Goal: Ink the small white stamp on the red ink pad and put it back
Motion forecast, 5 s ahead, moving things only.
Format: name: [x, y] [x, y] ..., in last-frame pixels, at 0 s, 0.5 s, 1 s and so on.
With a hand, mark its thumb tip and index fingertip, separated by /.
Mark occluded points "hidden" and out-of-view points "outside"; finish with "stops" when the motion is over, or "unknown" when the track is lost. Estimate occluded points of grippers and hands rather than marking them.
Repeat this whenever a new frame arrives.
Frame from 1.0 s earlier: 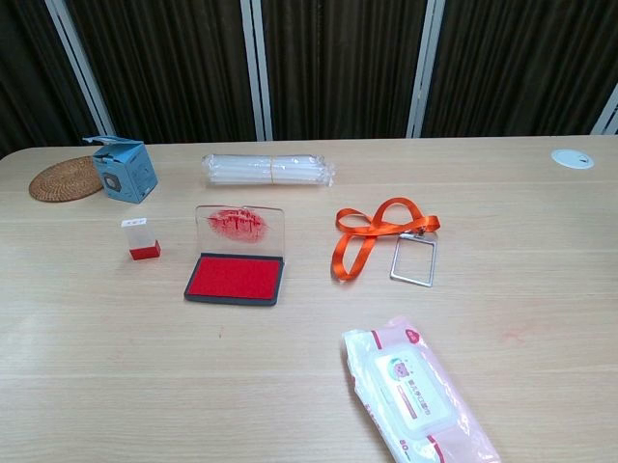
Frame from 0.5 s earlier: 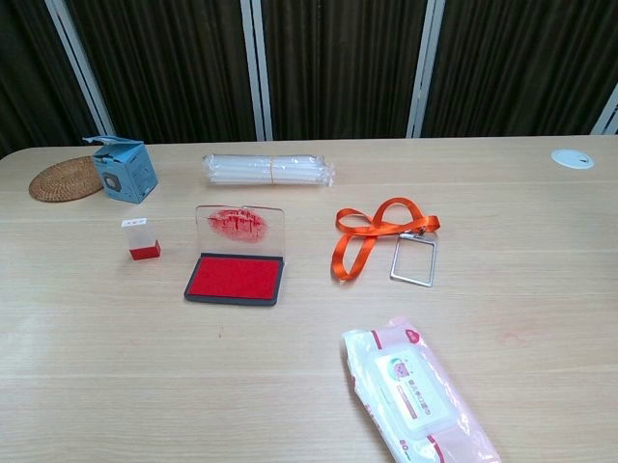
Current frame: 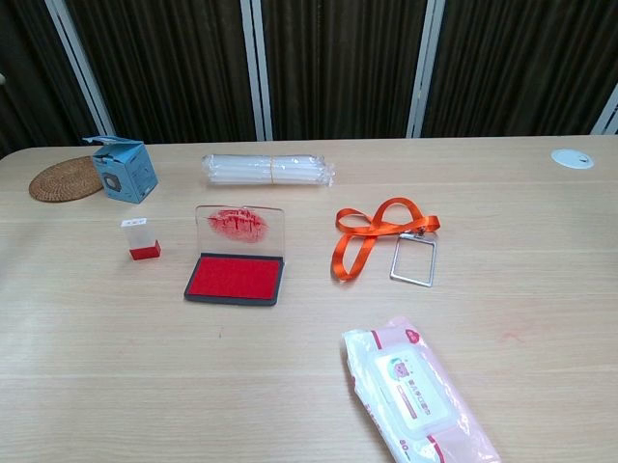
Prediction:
small white stamp with red base: [141, 239] [141, 239] [141, 239] [141, 239] [141, 239] [141, 240] [145, 235] [175, 235] [204, 247] [220, 261] [227, 268]
left robot hand: outside [106, 193]/[111, 173] [130, 225]/[130, 206] [138, 231]/[137, 214] [140, 235]/[138, 218] [143, 235]/[137, 220] [146, 231]/[139, 216] [171, 231]/[171, 213] [198, 243]/[201, 225] [216, 258]/[219, 240] [227, 265]/[228, 248]

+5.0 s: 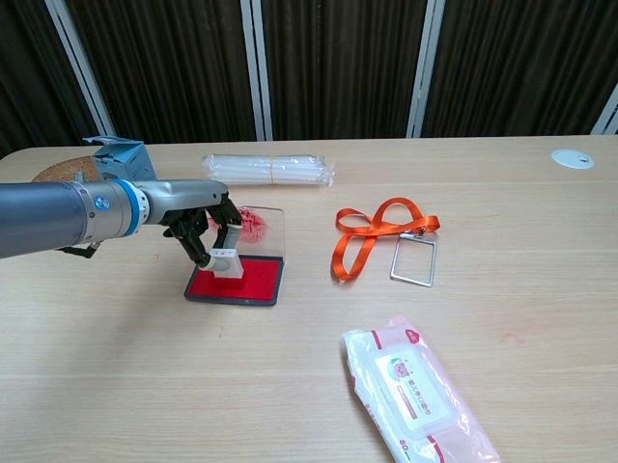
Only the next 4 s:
small white stamp with red base: [227, 268] [228, 269] [216, 236] [164, 246] [147, 271] [152, 270] [149, 281] [143, 288] [140, 292]
left robot hand: [227, 265]/[228, 248] [230, 268]/[231, 250] [214, 234]/[215, 215] [161, 242]/[161, 225] [142, 267]/[145, 250] [147, 260]/[159, 247] [141, 263]/[155, 255] [123, 254]/[145, 237] [108, 235]/[140, 201]

